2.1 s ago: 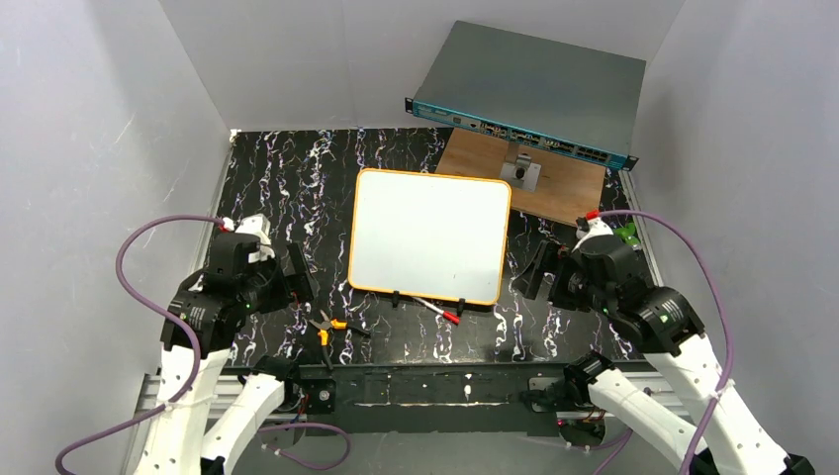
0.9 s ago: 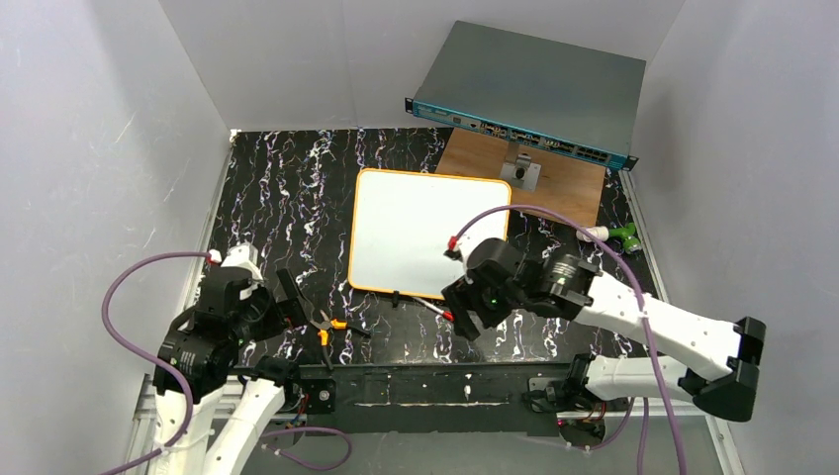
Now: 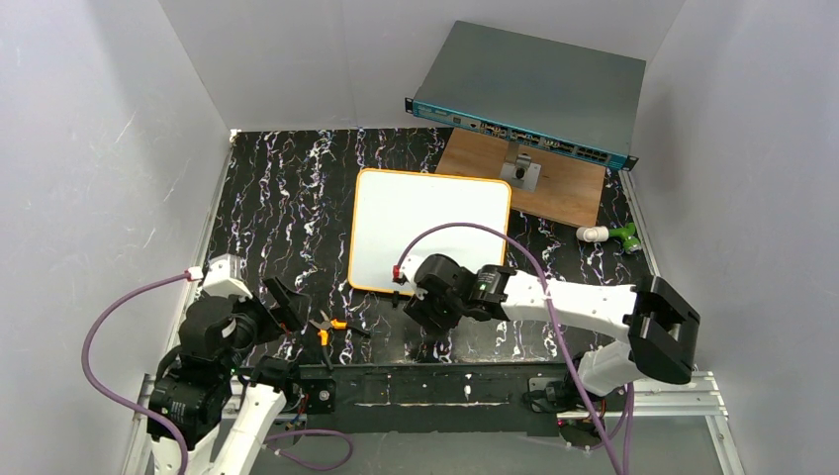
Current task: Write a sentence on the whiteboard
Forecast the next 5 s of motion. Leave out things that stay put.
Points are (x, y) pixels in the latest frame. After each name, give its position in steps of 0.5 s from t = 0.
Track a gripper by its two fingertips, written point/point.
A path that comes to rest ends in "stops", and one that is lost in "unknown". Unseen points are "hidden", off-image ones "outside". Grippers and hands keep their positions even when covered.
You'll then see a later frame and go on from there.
white marker with red tip: hidden (434, 308) (434, 310) (434, 318) (435, 331) (433, 334) (416, 272) (400, 218) (391, 205) (381, 196) (370, 191)
red marker cap: hidden (451, 318) (450, 321) (450, 330) (455, 344) (453, 349) (431, 299) (409, 255) (397, 244) (385, 237) (373, 232)
robot's left gripper: (270, 305)/(309, 293) (275, 292)/(314, 279) (279, 279)/(319, 267) (280, 275)/(321, 265) (280, 275)/(321, 265) (278, 285)/(318, 274) (265, 289)/(305, 277) (296, 257)/(325, 255) (326, 205)/(341, 206) (344, 183)/(355, 181) (369, 182)/(378, 183)
robot's right gripper: (427, 330)/(440, 310) (437, 321)/(447, 307) (440, 323)/(448, 313) (438, 320)/(443, 314) (442, 325)/(444, 324) (446, 347)/(447, 346) (442, 338)/(443, 336) (413, 269)/(415, 268) (401, 239)/(403, 239) (390, 226)/(391, 226) (374, 225)/(375, 225)

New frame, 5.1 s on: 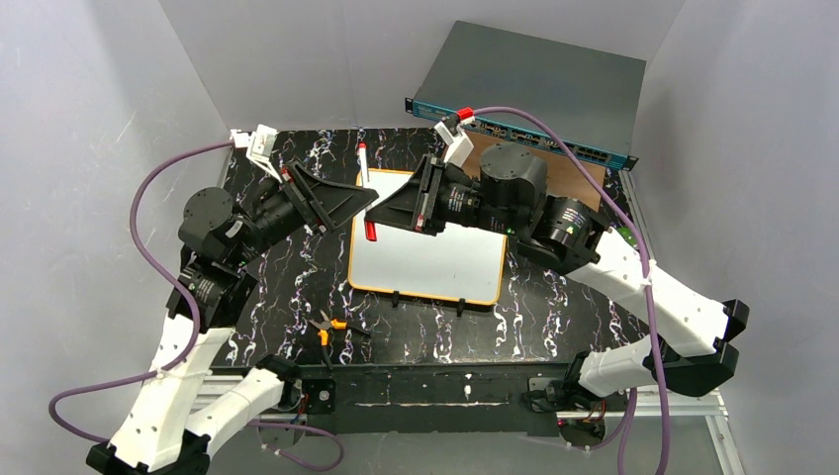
white marker with red tip: (367, 190) (365, 190) (366, 192) (392, 205) (396, 209) (403, 215) (415, 214) (425, 208) stops
red marker cap: (371, 231) (367, 232) (365, 234) (376, 244) (377, 247) (383, 252) (392, 247) (399, 236) stops
robot's left gripper: (370, 189)/(377, 189) (374, 190)/(375, 190) (379, 197)/(380, 197) (401, 214)/(400, 215) (403, 218)/(402, 219) (415, 225)/(414, 225) (417, 228)/(411, 232) (412, 236)/(411, 238) stops
robot's right gripper: (367, 215)/(368, 215) (365, 217)/(366, 217) (380, 223)/(388, 221) (414, 197)/(418, 191) (404, 198)/(406, 190) (395, 195)/(395, 194) (420, 182)/(420, 181) (416, 180)/(417, 179) (408, 192)/(413, 188) (409, 210)/(410, 208) (408, 218)/(409, 216)

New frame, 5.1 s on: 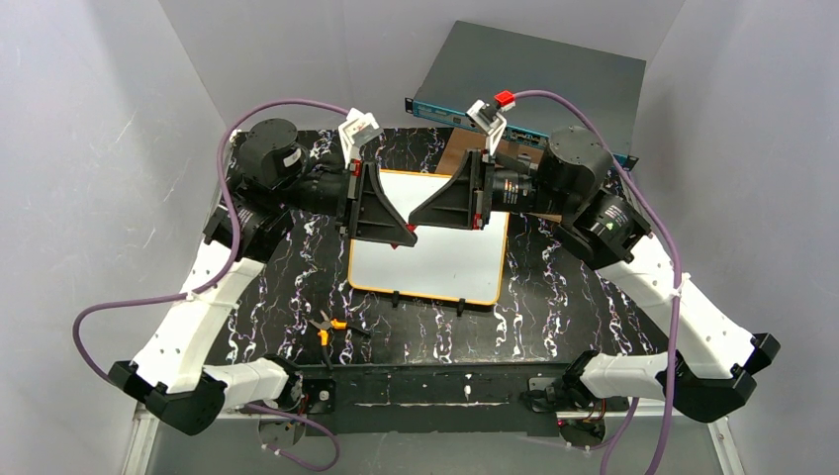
white marker with red tip: (427, 211) (437, 218) (450, 218) (481, 222) (505, 230) (511, 241) (516, 244) (519, 245) (523, 251) (532, 259) (539, 269)
red marker cap: (402, 237) (384, 244) (364, 246) hidden hidden hidden (286, 304) stops
robot's left gripper: (416, 238)/(415, 239) (407, 247)/(408, 249) (376, 243)/(379, 246) (355, 251)/(358, 253) (302, 257)/(307, 256) (284, 272)/(288, 270) (275, 301)/(292, 286) (275, 283)/(306, 259) (321, 263)/(349, 259) (338, 262)/(360, 267) (339, 253)/(363, 258)
robot's right gripper: (408, 217)/(408, 217) (416, 219)/(416, 220) (436, 212)/(437, 213) (475, 211)/(476, 212) (490, 229)/(492, 230) (496, 238)/(497, 239) (502, 240)/(503, 240) (504, 244)/(505, 244) (506, 248)/(507, 249) (517, 259)/(518, 259) (523, 271)/(525, 271)

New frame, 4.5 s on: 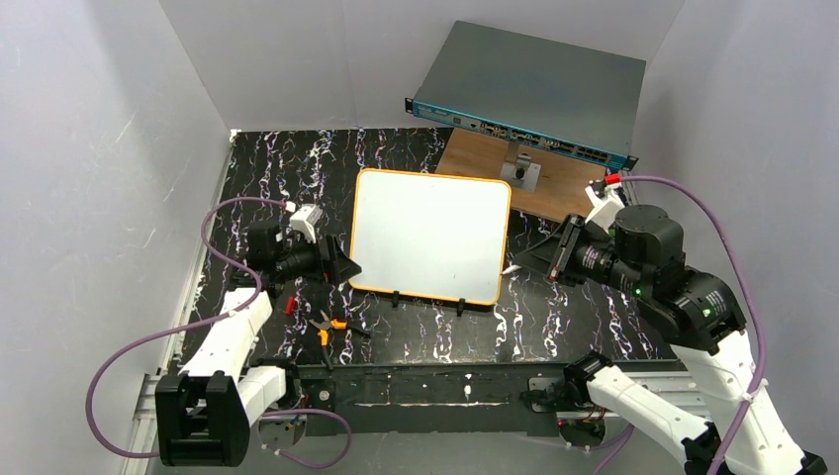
white marker with red tip: (534, 260) (539, 270) (541, 274) (541, 276) (541, 278) (542, 282) (544, 281) (548, 281) (559, 289) stops
robot's left gripper: (338, 263)/(361, 267) (338, 256)/(362, 260) (345, 246)/(366, 250) (351, 245)/(363, 247) (355, 260)/(363, 261) (358, 270)/(365, 271) (360, 276)/(368, 278) (357, 170)/(378, 181) (382, 164)/(402, 172) (411, 172)/(423, 177) (418, 180)/(426, 184)
robot's right gripper: (515, 257)/(517, 258) (522, 269)/(523, 269) (526, 276)/(527, 277) (524, 275)/(525, 276) (524, 277)/(526, 278) (522, 282)/(523, 283) (525, 282)/(527, 283) (527, 282)/(529, 282) (535, 282)/(536, 282) (546, 288)/(548, 289) (544, 289)/(545, 289)

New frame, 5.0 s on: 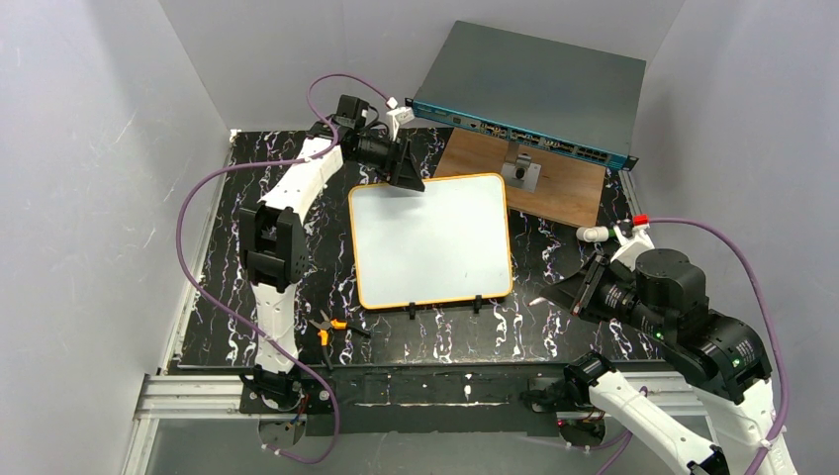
white marker with red tip: (560, 293) (562, 294) (555, 292) (545, 288) (537, 286) (512, 263) (457, 254) (409, 252) (385, 248) (376, 245) (374, 243)
orange-framed whiteboard: (430, 241) (430, 244) (429, 247) (428, 250) (420, 256) (416, 260) stops
robot's left gripper: (418, 183)/(426, 188) (420, 196)/(425, 198) (419, 197)/(425, 200) (417, 198)/(425, 202) (402, 206)/(411, 211) (396, 211)/(406, 215) stops
robot's right gripper: (542, 290)/(544, 290) (544, 291)/(546, 292) (543, 292)/(544, 293) (525, 286)/(527, 286) (518, 286)/(519, 286) (490, 254)/(491, 254) (422, 250)/(423, 249) (378, 248)/(379, 246) (357, 244)/(359, 242) stops

